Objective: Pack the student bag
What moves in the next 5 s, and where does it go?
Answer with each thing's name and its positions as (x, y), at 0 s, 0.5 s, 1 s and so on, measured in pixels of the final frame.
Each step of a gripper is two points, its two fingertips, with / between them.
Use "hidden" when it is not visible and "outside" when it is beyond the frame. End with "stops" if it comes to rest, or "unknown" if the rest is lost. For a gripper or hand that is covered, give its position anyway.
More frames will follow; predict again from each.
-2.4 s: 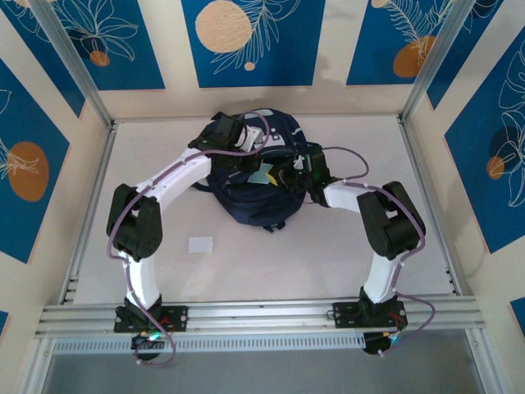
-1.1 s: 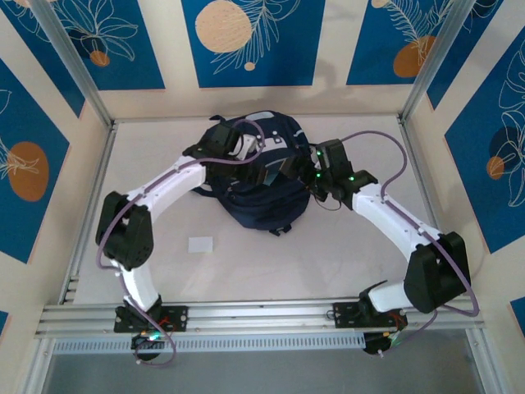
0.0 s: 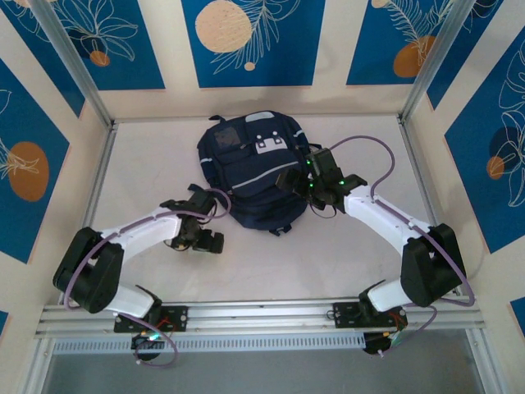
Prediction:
pale green and white notepad: (201, 245) hidden hidden hidden (244, 245) hidden hidden (259, 245) (262, 243) (270, 224) (276, 211)
robot's left gripper: (187, 244)/(216, 248) (190, 249)/(211, 251) (193, 244)/(211, 246) (219, 212)/(234, 216) (222, 227)/(241, 232) (231, 235)/(248, 243) (237, 248)/(252, 260) (240, 250)/(253, 263) (245, 252)/(254, 261) (255, 232)/(264, 239) (265, 221)/(274, 228)
robot's right gripper: (283, 183)/(307, 196) (282, 184)/(306, 196) (272, 190)/(294, 198) (256, 191)/(269, 195) (261, 197)/(276, 201) (274, 197)/(290, 202) (278, 192)/(293, 198) (284, 192)/(299, 199) (294, 189)/(309, 198) (290, 193)/(301, 202) (277, 204)/(284, 210)

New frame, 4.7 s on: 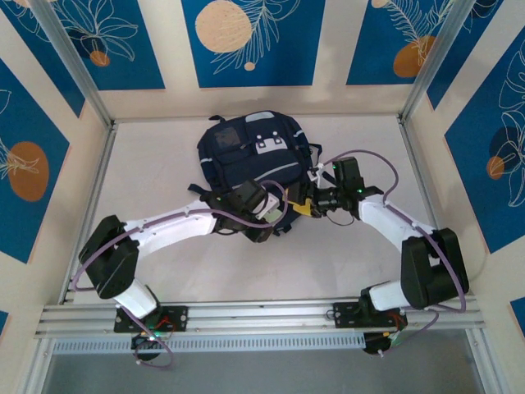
navy blue backpack: (255, 171) (255, 171) (255, 171) (255, 170) (253, 164) (253, 163) (253, 163) (254, 166) (262, 173) (265, 175) (266, 175)
light blue card: hidden hidden hidden hidden hidden hidden hidden (268, 172) (274, 179) (277, 181) hidden
pale green and white notepad: (273, 216) (278, 208) (292, 201) (314, 195) (312, 197) (310, 198) (309, 197) (300, 191) (281, 182) (277, 181) hidden
robot's left gripper: (258, 225)/(267, 233) (265, 218)/(274, 225) (257, 190)/(280, 206) (265, 180)/(281, 196) (263, 173)/(277, 186) (261, 172)/(276, 184) (258, 175)/(272, 185) (266, 171)/(266, 172) (277, 169)/(278, 169) (279, 168)/(279, 168) (271, 164)/(287, 164)
robot's right gripper: (283, 199)/(293, 207) (279, 205)/(280, 207) (297, 193)/(297, 193) (321, 189)/(321, 190) (318, 192)/(319, 192) (317, 191)/(317, 192) (315, 192)/(315, 192) (308, 186)/(308, 187) (285, 176)/(285, 176) (279, 169)/(284, 177) (296, 178)/(312, 184)

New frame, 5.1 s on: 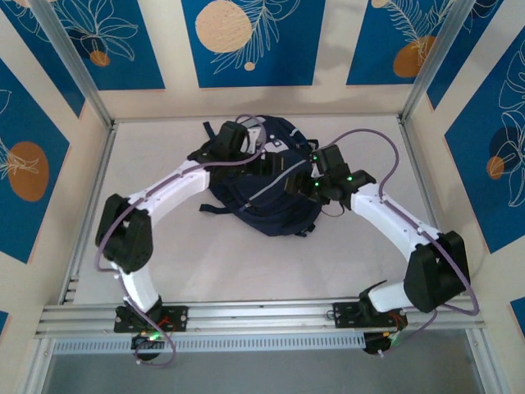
navy blue backpack: (266, 175) (266, 175) (273, 172) (273, 167) (273, 167) (275, 166) (277, 162) (269, 167) (270, 169) (267, 171) (264, 172)
robot's left gripper: (262, 164)/(280, 164) (224, 184)/(241, 178) (245, 183)/(250, 181) (264, 204)/(268, 202) (236, 182)/(251, 177) (228, 185)/(243, 180) (230, 189)/(244, 182) (252, 184)/(267, 177) (260, 184)/(261, 184) (249, 186)/(249, 186) (248, 185)/(248, 185)
robot's right gripper: (290, 187)/(306, 192) (259, 204)/(276, 207) (277, 199)/(288, 202) (295, 185)/(305, 187) (272, 198)/(284, 201) (272, 203)/(281, 207) (282, 203)/(282, 203) (269, 201)/(270, 202) (273, 209)/(274, 209) (311, 198)/(311, 198) (278, 210)/(286, 208)

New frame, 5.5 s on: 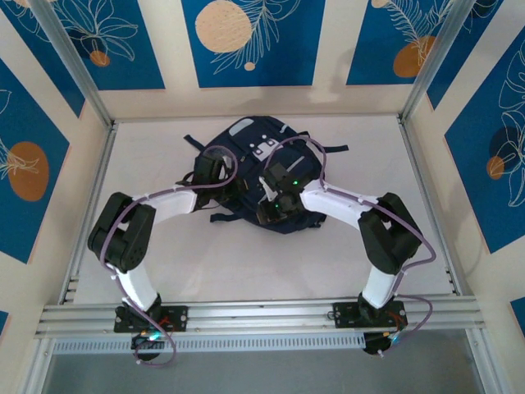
robot's left gripper: (246, 187)/(247, 187) (242, 188)/(242, 188) (242, 187)/(243, 187) (246, 187)/(246, 187) (248, 187)/(248, 187) (246, 185)/(246, 185) (245, 172)/(255, 166) (229, 192)/(241, 183) (238, 190)/(238, 190) (234, 179)/(235, 179) (209, 190)/(229, 177)
robot's right gripper: (264, 218)/(275, 213) (260, 218)/(270, 214) (257, 217)/(265, 214) (254, 214)/(263, 212) (264, 210)/(270, 210) (277, 210)/(278, 210) (259, 209)/(259, 209) (238, 210)/(238, 210) (252, 217)/(252, 217) (300, 202)/(300, 201) (259, 196)/(259, 196)

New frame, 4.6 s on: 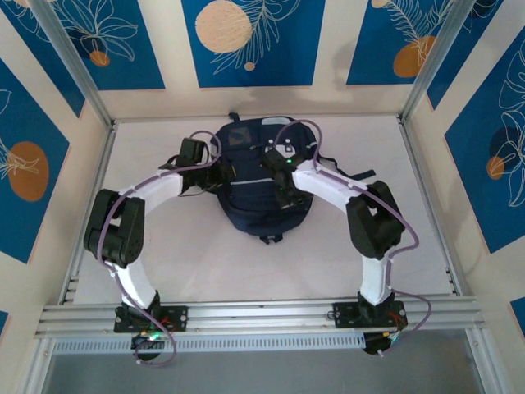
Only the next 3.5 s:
robot's left gripper: (227, 178)/(234, 175) (209, 198)/(227, 184) (218, 197)/(224, 191) (227, 191)/(228, 191) (214, 195)/(229, 184) (160, 180)/(190, 178) (147, 190)/(176, 188) (151, 191)/(180, 191)
robot's right gripper: (295, 201)/(295, 201) (251, 196)/(251, 196) (248, 208)/(249, 208) (290, 195)/(290, 195) (292, 187)/(313, 176) (334, 179)/(359, 179) (335, 174)/(361, 173) (332, 185)/(358, 185)

